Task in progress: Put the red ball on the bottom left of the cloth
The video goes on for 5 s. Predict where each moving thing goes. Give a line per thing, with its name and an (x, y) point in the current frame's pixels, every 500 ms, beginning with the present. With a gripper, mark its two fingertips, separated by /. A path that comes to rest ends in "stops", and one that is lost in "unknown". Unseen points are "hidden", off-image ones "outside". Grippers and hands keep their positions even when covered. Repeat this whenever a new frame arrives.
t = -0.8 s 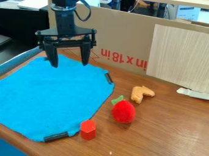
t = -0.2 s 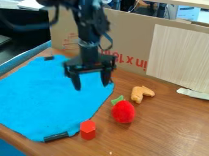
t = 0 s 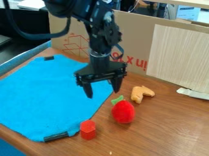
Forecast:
red plush ball with green leaf: (123, 111) (123, 111) (123, 111) (122, 111) (119, 110) (98, 84) (79, 75) (55, 69) (35, 66) (19, 66) (12, 74)
black robot gripper: (90, 98)/(116, 93) (102, 106)/(127, 101) (111, 114)/(135, 108) (112, 119)/(136, 115) (111, 118)/(129, 113) (91, 93)/(109, 85) (73, 84)/(89, 76) (50, 78)/(66, 70) (30, 74)/(46, 66) (13, 72)/(30, 65) (4, 79)/(22, 73)

